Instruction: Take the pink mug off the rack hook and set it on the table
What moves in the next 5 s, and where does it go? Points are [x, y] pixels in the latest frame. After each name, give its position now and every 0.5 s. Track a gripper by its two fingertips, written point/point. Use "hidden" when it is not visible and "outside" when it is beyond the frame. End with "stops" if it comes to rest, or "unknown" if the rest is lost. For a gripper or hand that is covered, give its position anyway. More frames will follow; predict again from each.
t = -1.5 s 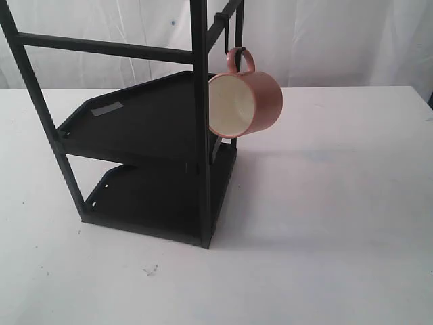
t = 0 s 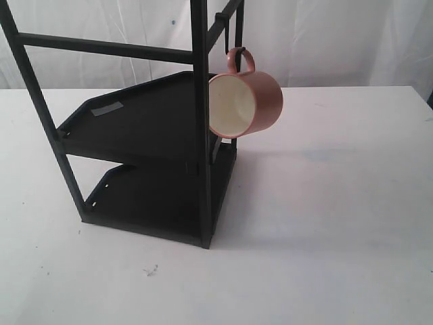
pink mug: [244, 100] [244, 100] [244, 100] [244, 100] [244, 100] [244, 100] [245, 101] [247, 100] [252, 96] [246, 90] [258, 82]
robot's right gripper: outside outside [343, 56]/[344, 56] outside [274, 105]/[274, 105] [259, 68]/[287, 62] [244, 100]/[283, 87] [256, 100]/[296, 91] [263, 93]/[286, 88] [275, 91]/[279, 90] [291, 81]/[295, 80]

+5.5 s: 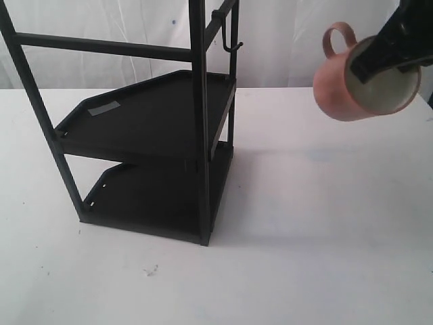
pink mug: [364, 76] [311, 150] [341, 156] [320, 174] [291, 181] [276, 188] [271, 183] [267, 196] [262, 198] [260, 196] [258, 191]
robot's right gripper: [403, 62]/[407, 59] [340, 131]/[343, 129] [372, 156]/[375, 156] [336, 157]/[340, 157] [324, 172]/[327, 171] [304, 181]/[307, 181] [299, 179]/[302, 179] [294, 192]/[297, 191] [290, 197]/[292, 197] [288, 195]/[291, 194] [283, 195]/[297, 193]

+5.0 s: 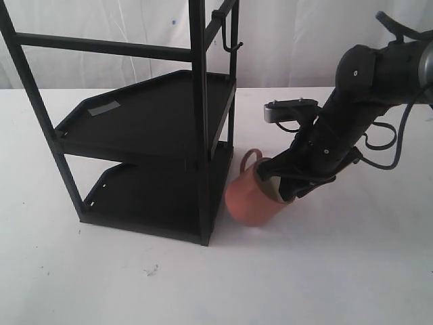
robot's right gripper: [283, 195]/[297, 193] [277, 192]/[300, 187] [277, 184]/[301, 179] [277, 158]/[302, 153] [421, 165]/[422, 165] [431, 66]/[431, 66] outside outside outside outside outside

